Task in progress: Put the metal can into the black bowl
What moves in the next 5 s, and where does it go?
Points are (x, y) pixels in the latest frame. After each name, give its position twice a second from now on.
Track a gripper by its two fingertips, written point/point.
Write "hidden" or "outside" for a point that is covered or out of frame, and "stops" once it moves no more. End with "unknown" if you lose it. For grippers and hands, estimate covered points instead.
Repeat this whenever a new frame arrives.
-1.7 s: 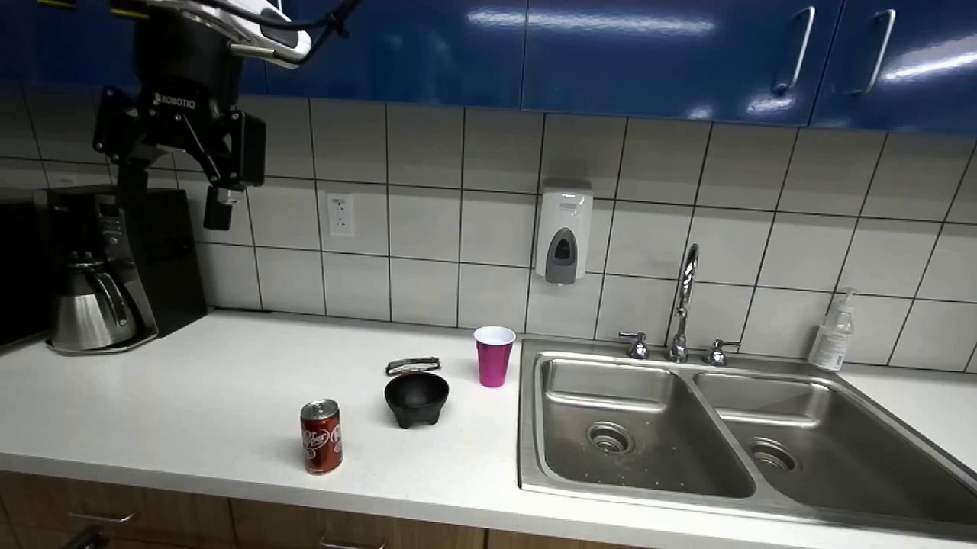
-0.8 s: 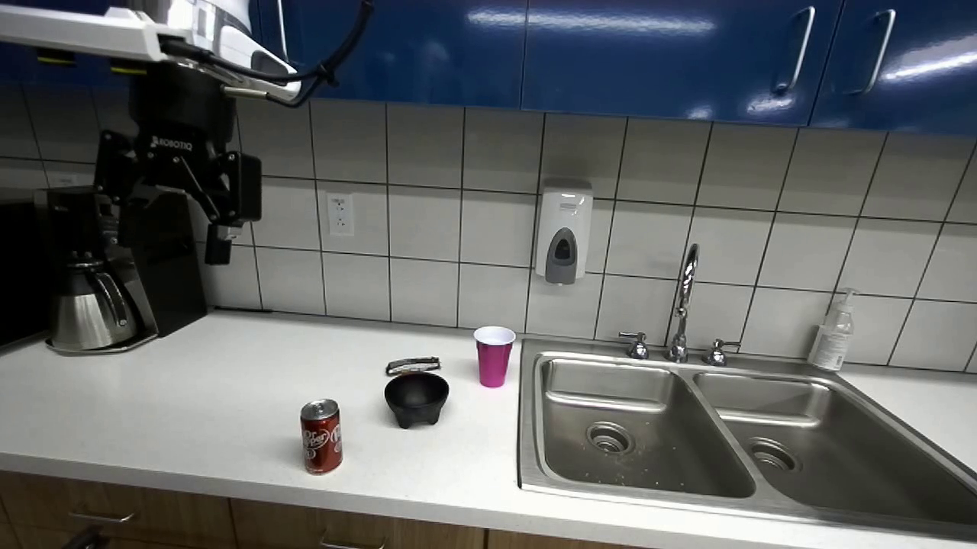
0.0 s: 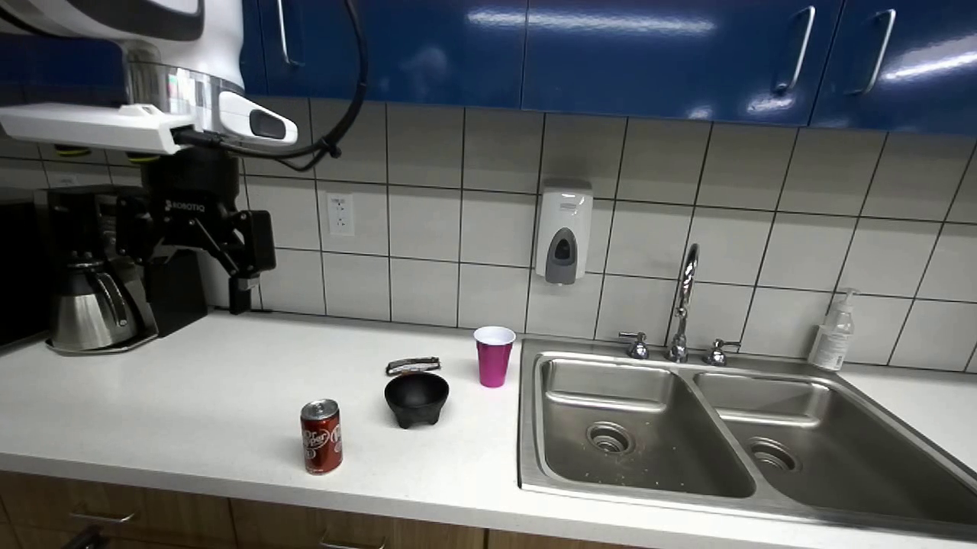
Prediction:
gripper: (243, 310)/(163, 301) (275, 305)/(201, 299) (294, 326)/(224, 321) (304, 356)/(236, 353) (309, 378)/(243, 376) (317, 399)/(253, 399) (316, 422)/(254, 421) (314, 436)/(253, 434) (321, 440)/(263, 437) (332, 434)/(277, 432) (342, 436)/(291, 434)

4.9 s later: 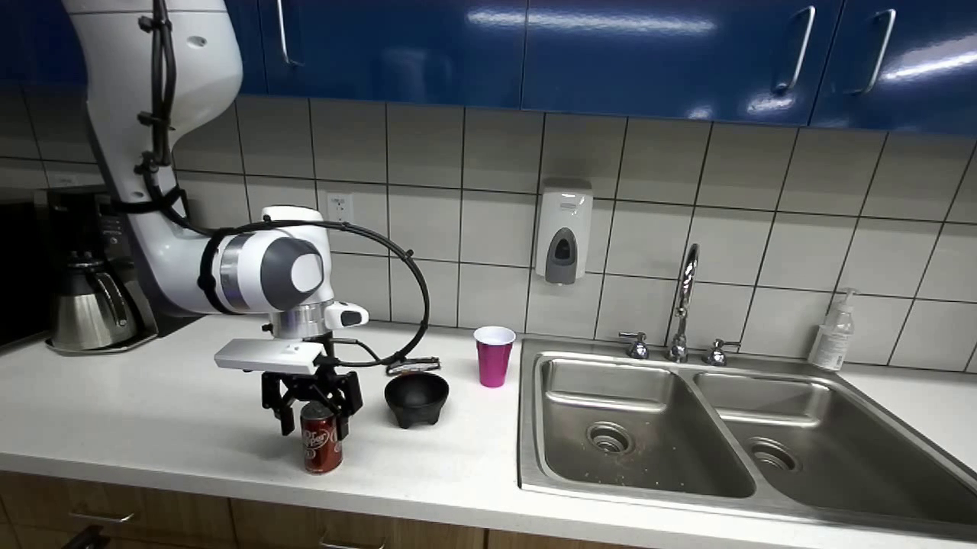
red soda can: (321, 436) (321, 436) (321, 436) (323, 432) (327, 410) (334, 388) (350, 378) (371, 372) (391, 366) (407, 365) (413, 377)
gripper: (341, 436)/(289, 434) (346, 435)/(295, 433) (339, 441)/(303, 438) (339, 439)/(305, 437) (344, 414)/(310, 412) (349, 387)/(315, 384) (368, 384)/(336, 379) (384, 379)/(354, 372) (405, 372)/(377, 366) (422, 368)/(395, 363) (429, 384)/(402, 379)

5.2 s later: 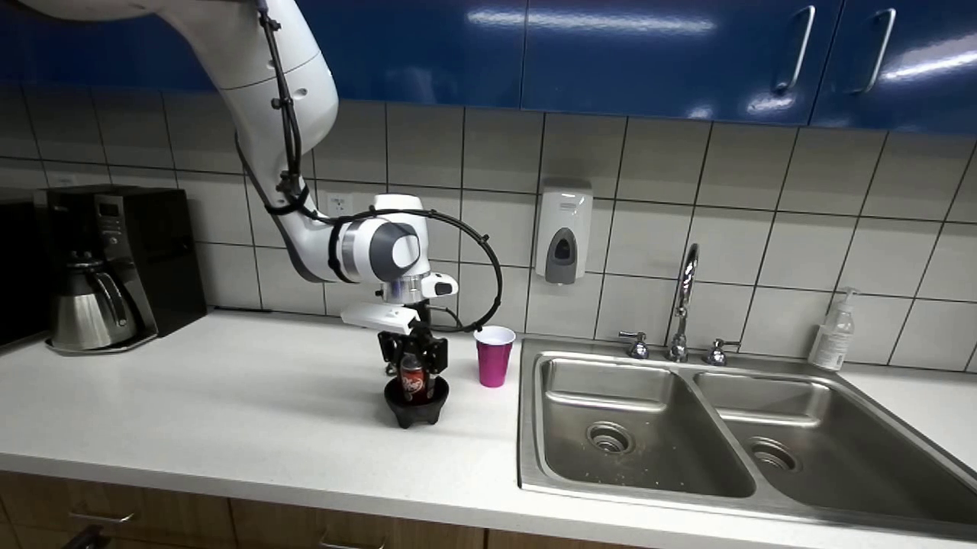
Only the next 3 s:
gripper: (430, 389)/(404, 384) (432, 392)/(405, 387) (441, 384)/(403, 378) (438, 373)/(400, 366) (413, 376)/(371, 368) (374, 387)/(326, 380) (325, 388)/(267, 385)

